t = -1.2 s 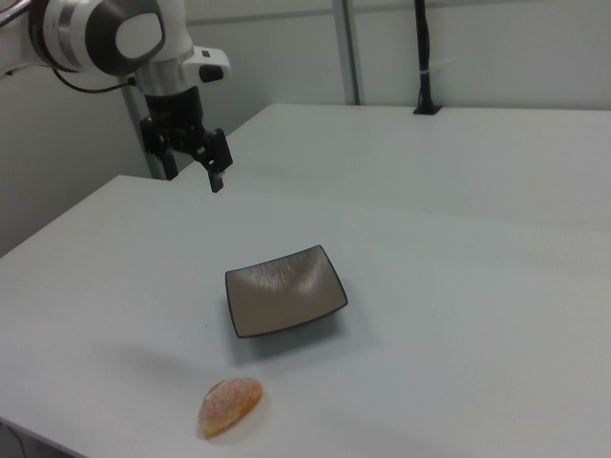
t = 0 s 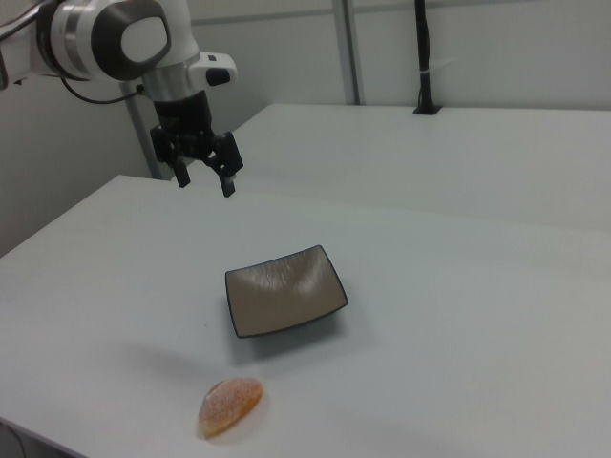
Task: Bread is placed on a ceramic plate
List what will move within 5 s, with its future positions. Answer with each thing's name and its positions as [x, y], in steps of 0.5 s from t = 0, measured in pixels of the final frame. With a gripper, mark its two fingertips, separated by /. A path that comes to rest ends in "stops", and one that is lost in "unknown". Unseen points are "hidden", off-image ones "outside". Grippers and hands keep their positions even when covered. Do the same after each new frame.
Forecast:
bread roll: [229, 406] [229, 406] [229, 406] [229, 406] [229, 407] [230, 407] [232, 403] [237, 391] [245, 369] [257, 336] [270, 303]
gripper: [229, 194]/[188, 186] [225, 227]/[184, 221] [218, 305]/[178, 293] [236, 364]/[197, 350] [244, 388]/[206, 373] [244, 402]/[207, 388] [234, 403]/[220, 398] [235, 401]/[226, 398] [243, 343]/[234, 340] [251, 271]/[244, 267] [273, 285]/[264, 281]

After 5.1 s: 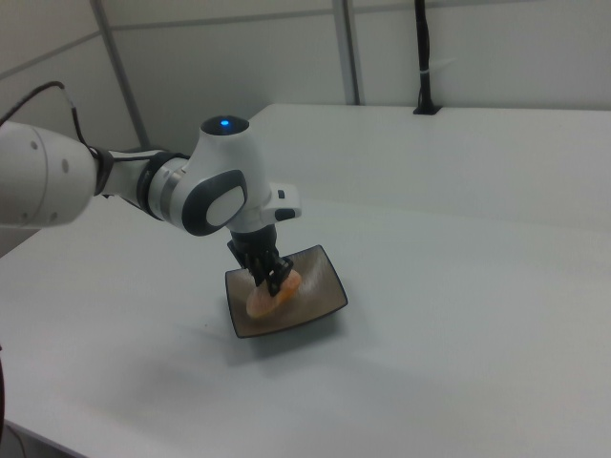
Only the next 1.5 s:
gripper: [275, 293]/[264, 287] [289, 292]/[255, 275] [277, 259]/[242, 244] [250, 210]/[217, 200]

